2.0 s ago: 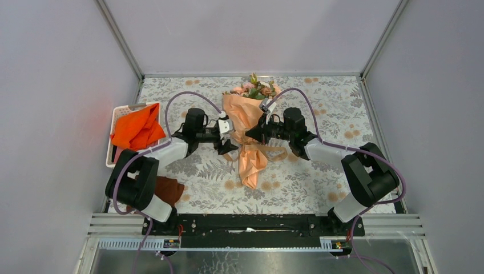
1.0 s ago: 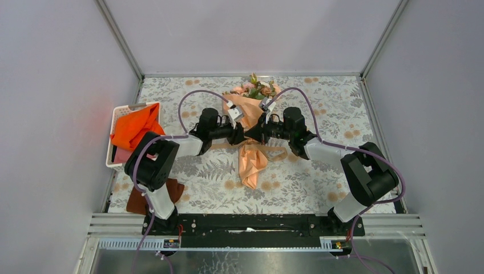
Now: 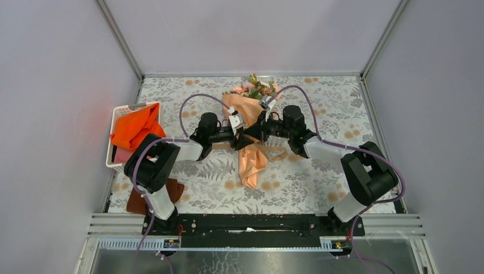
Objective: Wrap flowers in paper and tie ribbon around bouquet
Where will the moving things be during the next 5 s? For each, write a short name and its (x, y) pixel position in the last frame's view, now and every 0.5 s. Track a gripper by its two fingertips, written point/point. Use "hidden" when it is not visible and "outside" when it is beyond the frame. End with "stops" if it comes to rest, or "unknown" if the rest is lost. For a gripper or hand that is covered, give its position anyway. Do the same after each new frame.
tan ribbon: (254, 149) (255, 149) (256, 149) (258, 149) (257, 146) (247, 144) (248, 145) (247, 147) (246, 147) (235, 145) (225, 142)
robot's left gripper: (251, 130)/(255, 140) (254, 135)/(254, 135) (251, 139)/(251, 139) (251, 139)/(251, 139) (249, 144)/(249, 144) (250, 148)/(250, 148) (249, 149)/(249, 149) (249, 149)/(249, 149) (249, 149)/(249, 149) (241, 133)/(244, 153) (204, 114)/(216, 123)
robot's right gripper: (244, 131)/(244, 131) (246, 130)/(248, 128) (275, 139)/(287, 138) (280, 154)/(287, 153) (275, 133)/(275, 133) (228, 106)/(228, 106) (243, 118)/(250, 111) (245, 146)/(247, 134) (243, 145)/(243, 144) (247, 137)/(247, 137) (247, 136)/(247, 136)

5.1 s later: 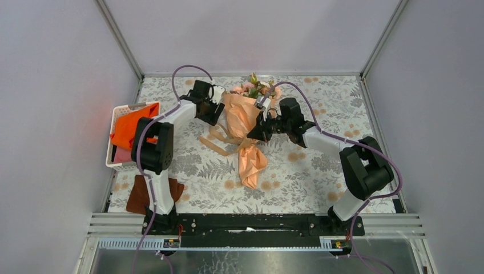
tan ribbon: (225, 142) (226, 143) (234, 145) (269, 162) (260, 164) (252, 159) stops
robot's left gripper: (203, 116)/(215, 123) (211, 131)/(211, 131) (235, 154)/(235, 154) (279, 171)/(279, 171) (275, 152)/(273, 169) (232, 136)/(240, 151) (236, 130)/(245, 140) (243, 138)/(243, 138) (242, 144)/(242, 144) stops
robot's right gripper: (247, 136)/(247, 136) (248, 137)/(248, 137) (247, 133)/(247, 133) (246, 132)/(246, 132) (245, 136)/(245, 136) (242, 134)/(242, 134) (239, 134)/(239, 134) (239, 132)/(240, 131) (247, 140)/(249, 139) (242, 145)/(245, 142) (250, 138)/(250, 138)

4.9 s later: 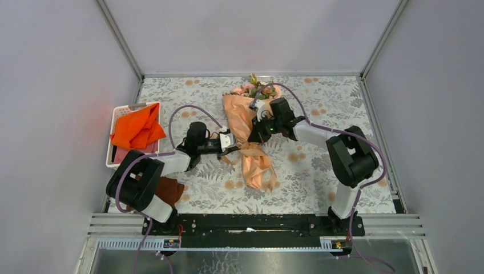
robot's left gripper: (241, 147)/(241, 147) (242, 144)/(242, 144) (240, 140)/(239, 149) (224, 135)/(223, 149) (245, 149)/(244, 158) (248, 154)/(247, 160) (248, 157)/(248, 160) (247, 156)/(247, 156) (250, 143)/(250, 143) (251, 147)/(251, 147) (252, 151)/(252, 151)

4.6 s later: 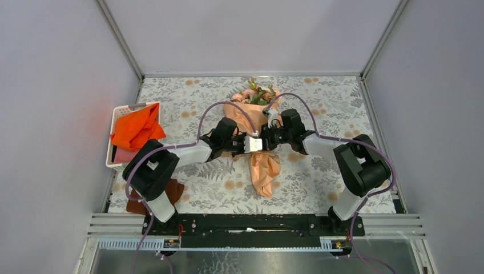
robot's left gripper: (251, 148)/(251, 148) (252, 151)/(252, 151) (253, 147)/(253, 147) (252, 146)/(252, 146) (253, 146)/(253, 146) (253, 146)/(253, 146) (252, 145)/(252, 145) (251, 145)/(251, 146) (249, 143)/(248, 150) (249, 137)/(249, 149) (252, 144)/(252, 144)
robot's right gripper: (253, 147)/(253, 147) (255, 144)/(255, 144) (253, 146)/(253, 146) (263, 134)/(264, 134) (255, 141)/(255, 141) (256, 144)/(256, 144) (252, 145)/(253, 144) stops

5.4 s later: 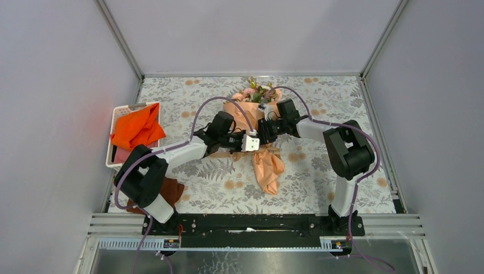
robot's right gripper: (252, 145)/(253, 144) (257, 144)/(259, 143) (260, 158)/(263, 151) (258, 149)/(260, 146) (260, 147)/(260, 147) (252, 155)/(252, 155) (252, 146)/(252, 146) (252, 145)/(254, 145) (260, 138)/(263, 137) (253, 140)/(255, 139) (250, 147)/(253, 146)

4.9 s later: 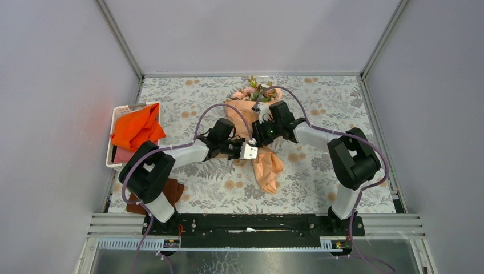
tan ribbon: (249, 151) (249, 151) (249, 151) (249, 151) (248, 150) (251, 149) (257, 147) (263, 147) (261, 147) stops
robot's left gripper: (250, 154)/(250, 154) (250, 154)/(250, 154) (241, 155)/(237, 166) (240, 158)/(236, 169) (237, 156)/(237, 156) (229, 144)/(229, 144) (229, 145)/(229, 145) (225, 145)/(225, 145) (218, 145)/(218, 145) stops
robot's right gripper: (249, 145)/(253, 144) (251, 146)/(251, 146) (252, 142)/(252, 142) (252, 142)/(252, 142) (261, 142)/(261, 142) (277, 144)/(277, 144) (282, 136)/(282, 136) (291, 144)/(291, 144) (296, 151)/(296, 151) (277, 142)/(287, 145) (272, 144)/(276, 147)

